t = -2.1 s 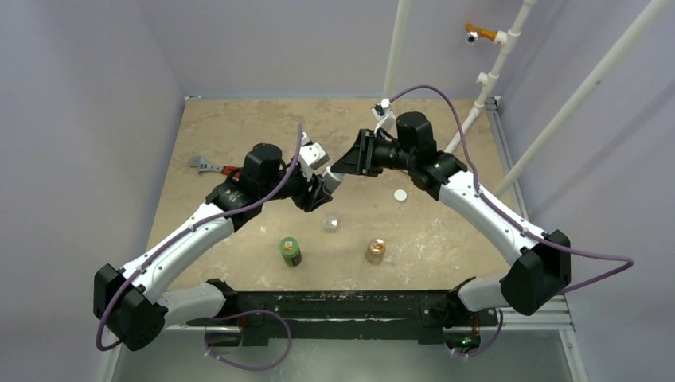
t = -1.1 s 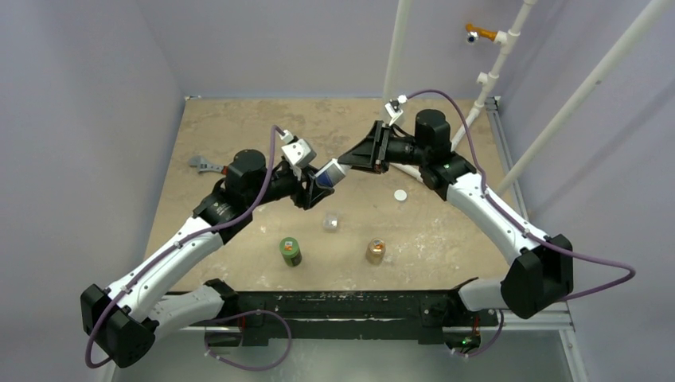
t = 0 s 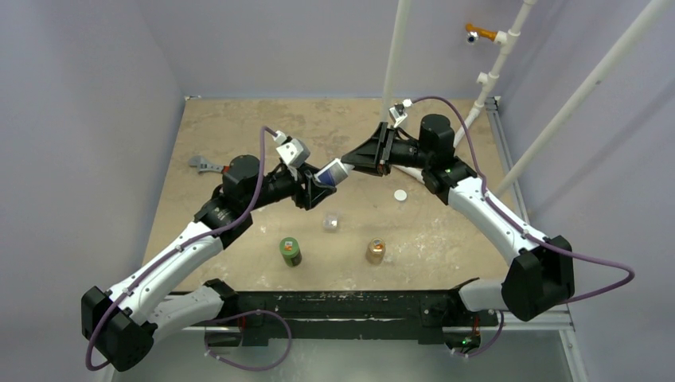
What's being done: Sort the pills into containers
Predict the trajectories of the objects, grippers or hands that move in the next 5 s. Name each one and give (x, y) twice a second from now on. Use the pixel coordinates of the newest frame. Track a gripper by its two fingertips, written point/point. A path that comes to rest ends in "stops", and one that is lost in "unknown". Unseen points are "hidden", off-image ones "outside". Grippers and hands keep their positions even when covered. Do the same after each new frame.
white pill bottle with blue label: (332, 173) (333, 172) (326, 171) (316, 171) (308, 170) (306, 169) (306, 170) (307, 170) (309, 172) (319, 180) (327, 195)
small clear container: (331, 223) (331, 223) (331, 223) (331, 223) (331, 223) (331, 223) (331, 223) (331, 223) (332, 221) (337, 213) (344, 215)
robot's left gripper: (327, 175)/(336, 187) (327, 175)/(336, 187) (327, 178)/(336, 189) (317, 178)/(327, 188) (301, 175)/(313, 184) (299, 175)/(311, 184) (299, 175)/(312, 184) (300, 176)/(312, 185) (301, 176)/(313, 185) (310, 187)/(321, 196) (316, 200)/(326, 208)
robot's right gripper: (344, 161)/(346, 165) (345, 160)/(346, 164) (345, 162)/(349, 168) (350, 156)/(362, 164) (340, 206)/(353, 208) (334, 210)/(346, 210) (333, 204)/(338, 204) (335, 208)/(339, 208) (338, 209)/(338, 209) (343, 199)/(343, 199) (350, 201)/(350, 201)

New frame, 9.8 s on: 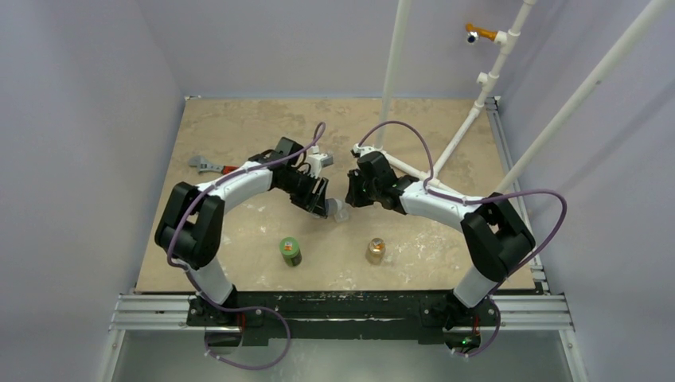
white pill bottle with blue label: (327, 208) (326, 205) (327, 197) (331, 184) (323, 173) (324, 174) (328, 176) (330, 179) stops
white bottle cap: hidden hidden hidden (400, 195) (400, 195) (400, 195) (399, 196) (392, 184) (373, 161) (361, 167) (355, 170)
robot's left gripper: (319, 211)/(327, 216) (317, 213)/(325, 218) (317, 207)/(326, 213) (326, 189)/(334, 198) (319, 172)/(325, 189) (320, 177)/(326, 193) (324, 178)/(330, 194) (326, 178)/(331, 194) (324, 186)/(326, 202) stops
robot's right gripper: (347, 200)/(347, 200) (345, 199)/(352, 198) (343, 196)/(360, 194) (367, 176)/(390, 179) (387, 193)/(407, 198) (391, 191)/(406, 195) (392, 194)/(404, 197) (392, 187)/(399, 189) (372, 161)/(377, 160) (362, 171)/(364, 168) (356, 176)/(357, 172)

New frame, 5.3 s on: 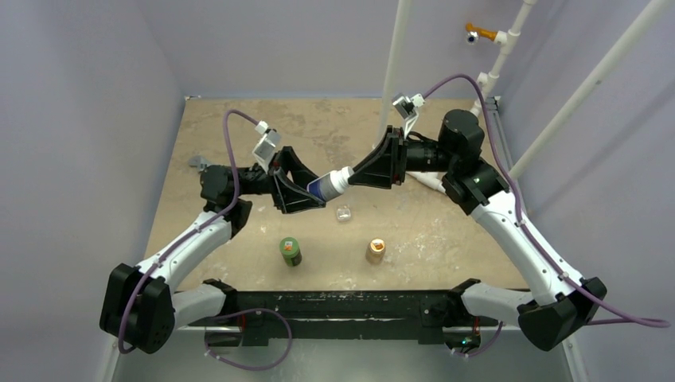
white pill bottle with blue label: (329, 185) (328, 188) (331, 193) (333, 194) (334, 190) (334, 184) (333, 181) (333, 178) (336, 177) (330, 174) (327, 171)
white bottle cap: (347, 175) (345, 177) (346, 183) (344, 181) (344, 177) (343, 172) (342, 168) (341, 166) (343, 164) (336, 162) (331, 157)
robot's left gripper: (329, 191)/(325, 203) (328, 193)/(324, 205) (333, 201)/(332, 213) (329, 197)/(335, 210) (328, 187)/(338, 201) (329, 182)/(339, 196) (328, 177)/(338, 191) (329, 175)/(341, 188) (332, 174)/(343, 188) (328, 177)/(337, 192) (330, 177)/(335, 193)
robot's right gripper: (350, 180)/(350, 175) (346, 182)/(347, 178) (347, 187)/(348, 183) (344, 186)/(348, 184) (344, 178)/(349, 177) (343, 172)/(349, 172) (342, 169)/(348, 169) (338, 165)/(349, 165) (333, 158)/(354, 157) (335, 152)/(350, 139) (333, 161)/(335, 140)

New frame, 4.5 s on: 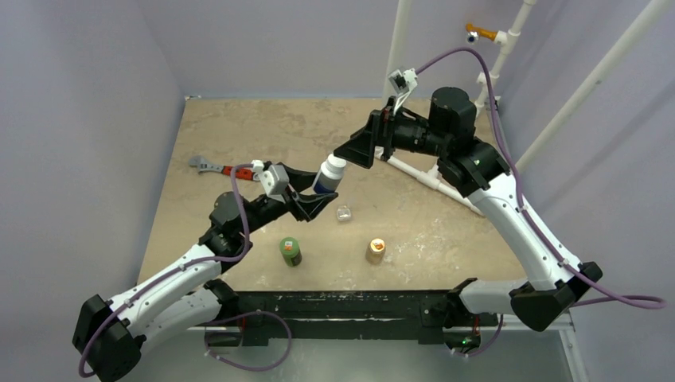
white pill bottle with blue label: (329, 174) (326, 171) (327, 168) (328, 166) (328, 165) (327, 148) (324, 141) (333, 146) (328, 154) (325, 162) (328, 164)
white bottle cap: (335, 161) (331, 156) (331, 153) (332, 151) (332, 149) (331, 133) (330, 126) (340, 131) (333, 140) (330, 147) (331, 149)
robot's left gripper: (329, 178)/(337, 192) (330, 176)/(335, 193) (332, 173)/(336, 189) (333, 172)/(336, 187) (333, 171)/(336, 186) (328, 154)/(338, 167) (321, 139)/(337, 149) (332, 145)/(346, 157) (329, 158)/(340, 172) (330, 167)/(334, 183) (334, 173)/(335, 188)
robot's right gripper: (335, 152)/(349, 138) (333, 162)/(335, 140) (333, 162)/(333, 142) (329, 162)/(329, 146) (328, 155)/(329, 148) (326, 138)/(331, 133) (323, 122)/(333, 122) (307, 130)/(335, 130) (330, 126)/(352, 119) (340, 157)/(341, 134) (335, 163)/(332, 142)

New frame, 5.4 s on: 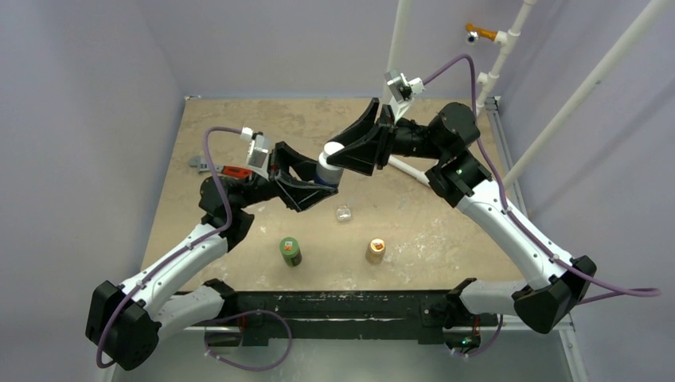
white pill bottle with blue label: (330, 166) (325, 157) (324, 143) (331, 147) (328, 153) (327, 153) (328, 155) (329, 157) (323, 152) (318, 145) (314, 145)
white bottle cap: (333, 150) (327, 141) (327, 127) (334, 133) (332, 139) (331, 138) (331, 141) (331, 142) (324, 137) (319, 130) (316, 129)
robot's left gripper: (336, 172)/(336, 188) (330, 164)/(334, 177) (322, 143)/(338, 153) (327, 144)/(343, 153) (328, 159)/(337, 171) (332, 162)/(334, 175) (334, 166)/(334, 180) (335, 168)/(335, 181) (331, 163)/(333, 176) (319, 150)/(331, 160) (315, 149)/(329, 158)
robot's right gripper: (328, 160)/(327, 148) (320, 148)/(323, 140) (316, 124)/(325, 121) (300, 134)/(330, 130) (334, 135)/(348, 123) (340, 153)/(339, 136) (331, 154)/(329, 142) (328, 152)/(327, 144) (318, 148)/(319, 141) (311, 132)/(318, 128) (295, 139)/(323, 131)

